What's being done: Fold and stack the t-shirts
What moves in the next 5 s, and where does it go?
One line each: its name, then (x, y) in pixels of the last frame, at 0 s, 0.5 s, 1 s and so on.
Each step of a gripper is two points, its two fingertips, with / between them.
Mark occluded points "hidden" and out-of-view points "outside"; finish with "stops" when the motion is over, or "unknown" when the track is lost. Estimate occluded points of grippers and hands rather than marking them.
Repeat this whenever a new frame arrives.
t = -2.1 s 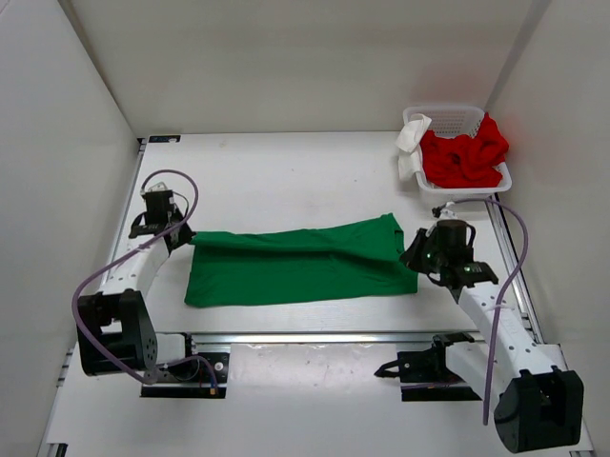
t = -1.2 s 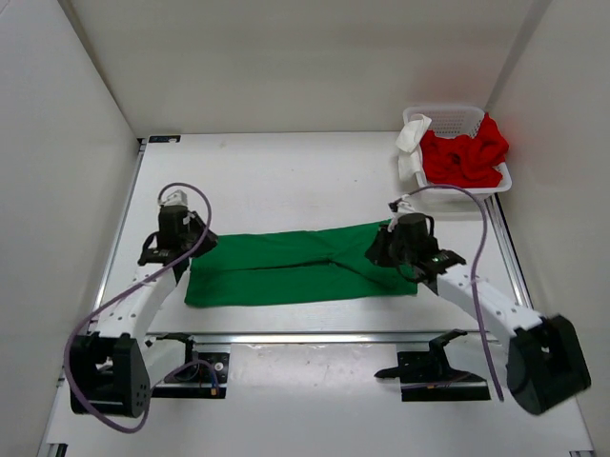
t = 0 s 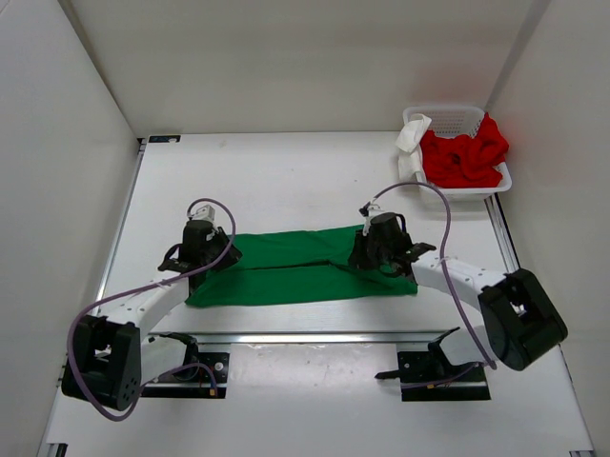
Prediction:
robot's left gripper: (237, 254)/(240, 253) (241, 255)/(244, 254) (252, 251)/(255, 251) (252, 249)/(255, 248) (252, 249)/(255, 249) (257, 252)/(259, 251) (257, 253)/(260, 252) (252, 250)/(255, 249) (251, 246)/(253, 245) (246, 245)/(248, 244) (240, 246)/(242, 245)
robot's right gripper: (348, 261)/(351, 261) (338, 288)/(347, 287) (356, 271)/(359, 271) (348, 280)/(355, 279) (335, 289)/(343, 286) (337, 288)/(340, 287) (334, 287)/(337, 286) (348, 268)/(354, 267) (406, 218)/(413, 221) (393, 220)/(399, 223) (396, 224)/(398, 225)

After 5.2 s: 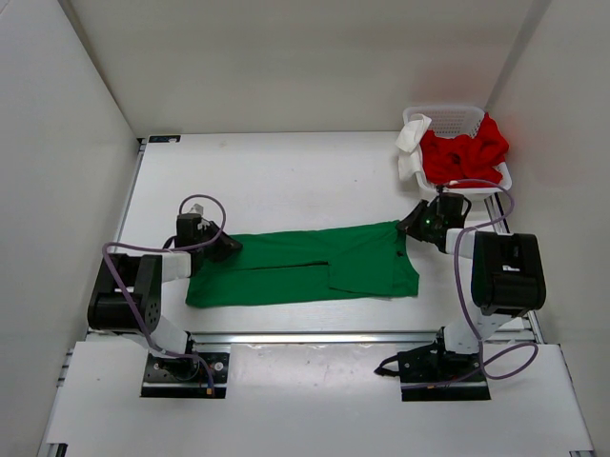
green t-shirt: (305, 265) (305, 265) (298, 248) (290, 222) (292, 214) (292, 214) (298, 217) (313, 215) (315, 214) (317, 219) (318, 224)
robot's left gripper: (238, 246)/(240, 245) (241, 236)/(245, 234) (257, 244)/(261, 243) (247, 246)/(252, 244) (235, 242)/(241, 240) (235, 250)/(241, 249) (244, 258)/(249, 256) (258, 286)/(267, 286) (255, 289)/(271, 288) (267, 290)/(272, 289) (270, 291)/(270, 291)
robot's right gripper: (398, 224)/(401, 226) (387, 214)/(390, 215) (359, 249)/(361, 249) (328, 169)/(330, 169) (285, 230)/(295, 227) (276, 283)/(288, 281) (301, 272)/(303, 272) (355, 280)/(365, 281) (340, 293)/(351, 295) (340, 291)/(346, 293) (339, 293)/(341, 294)

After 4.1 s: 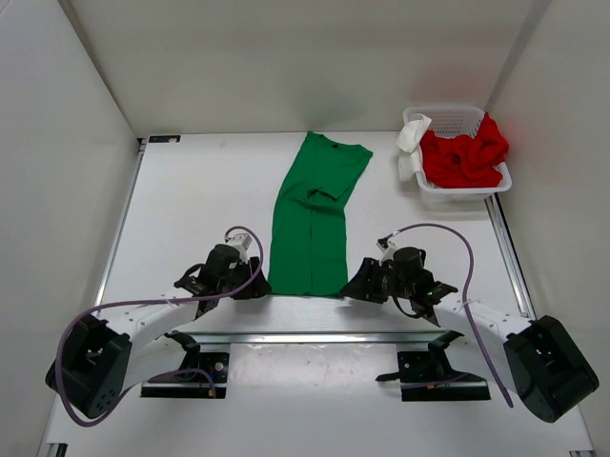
green t-shirt: (315, 214) (317, 220) (318, 225) (321, 229) (324, 212) (325, 203) (326, 199) (324, 200) (318, 211) (307, 232) (309, 243)
robot's left gripper: (256, 289)/(270, 288) (268, 290)/(272, 290) (269, 291)/(269, 291) (263, 305)/(263, 305) (278, 235)/(278, 235) (289, 208)/(289, 208) (286, 199)/(293, 196) (288, 215)/(293, 213) (285, 257)/(289, 255) (261, 262)/(271, 258) (275, 284)/(285, 282)
robot's right gripper: (340, 291)/(350, 294) (340, 290)/(345, 292) (338, 295)/(340, 296) (340, 324)/(342, 325) (362, 253)/(364, 254) (364, 222)/(365, 223) (363, 212)/(366, 214) (346, 219)/(348, 219) (339, 258)/(341, 258) (356, 271)/(366, 271) (351, 282)/(361, 283)

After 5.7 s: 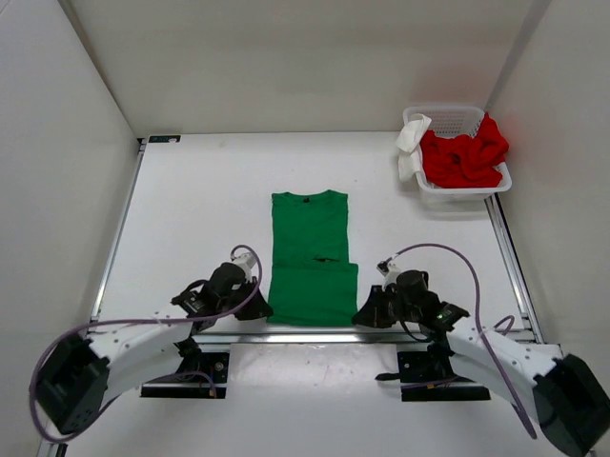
green t-shirt: (312, 259) (312, 227) (313, 210) (312, 204) (309, 210) (303, 222) (300, 222) (298, 221) (295, 220) (277, 197) (250, 161)
robot's left gripper: (271, 310)/(271, 310) (271, 219)/(271, 219) (274, 194)/(274, 194) (273, 182)/(279, 178) (292, 232)/(297, 229) (288, 207)/(293, 203) (261, 207)/(267, 203) (240, 201)/(254, 188) (246, 247)/(262, 237) (287, 217)/(287, 217) (236, 157)/(236, 157)
robot's right gripper: (353, 318)/(355, 318) (353, 215)/(354, 216) (343, 179)/(345, 180) (341, 175)/(349, 177) (330, 235)/(332, 236) (332, 225)/(334, 225) (309, 190)/(310, 190) (303, 190)/(305, 191) (316, 188)/(331, 188) (332, 245)/(347, 244) (345, 256)/(359, 256)

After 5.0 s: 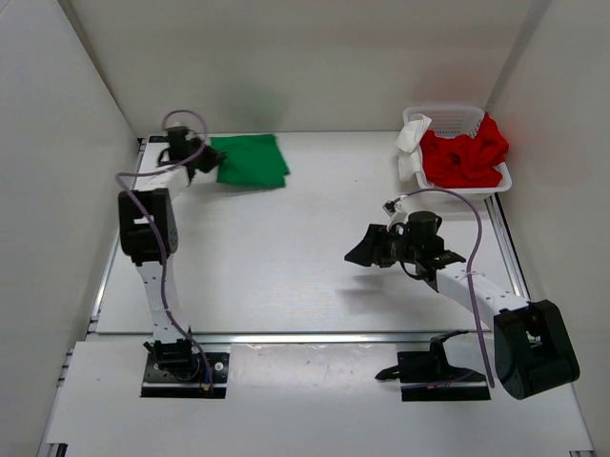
green t-shirt: (251, 161) (185, 163) (180, 162) stops
red t-shirt: (464, 157) (464, 157) (464, 157) (464, 157) (464, 157) (464, 157) (464, 157) (458, 141) (404, 153) (282, 238) (297, 202)
robot's left gripper: (224, 157)/(224, 157) (180, 184)/(180, 184) (165, 190)/(166, 179) (210, 179)/(212, 177) (299, 237)/(302, 237) (302, 282)/(307, 283) (305, 277)/(310, 279) (304, 271)/(309, 272) (278, 229)/(284, 229) (242, 233)/(248, 231) (245, 239)/(253, 237)
robot's right gripper: (345, 257)/(358, 257) (339, 271)/(351, 271) (336, 277)/(349, 276) (357, 252)/(359, 252) (437, 153)/(450, 159) (458, 152)/(477, 160) (455, 156)/(461, 158) (482, 127)/(484, 128) (366, 49)/(372, 47) (345, 125)/(348, 124) (391, 171)/(393, 172)

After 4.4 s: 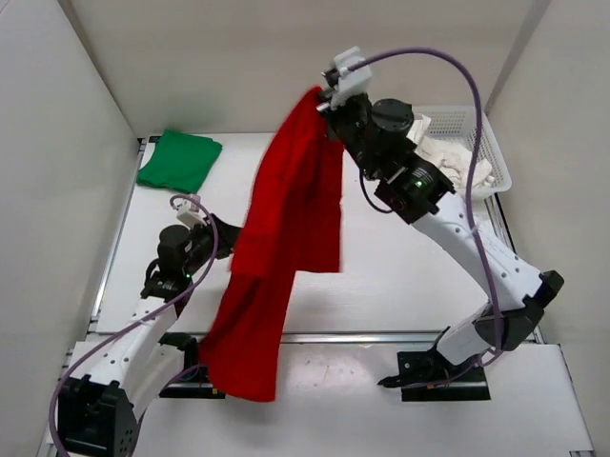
red t-shirt: (279, 244) (295, 208) (310, 174) (313, 210) (317, 246) (320, 256) (307, 231) stops
robot's left gripper: (244, 231)/(249, 230) (244, 239)/(252, 236) (240, 246)/(249, 242) (238, 255)/(247, 251) (236, 273)/(248, 267) (259, 276)/(259, 276) (243, 188)/(243, 188) (217, 252)/(221, 249) (213, 270)/(219, 264) (220, 275)/(228, 267) (224, 271)/(227, 269)
robot's right gripper: (321, 93)/(325, 92) (389, 165)/(392, 166) (364, 166)/(366, 166) (381, 78)/(384, 77) (389, 211)/(390, 212) (378, 199)/(380, 200) (382, 169)/(384, 170) (389, 171)/(394, 174) (360, 210)/(365, 210) (309, 279)/(325, 274) (311, 273)/(314, 272)

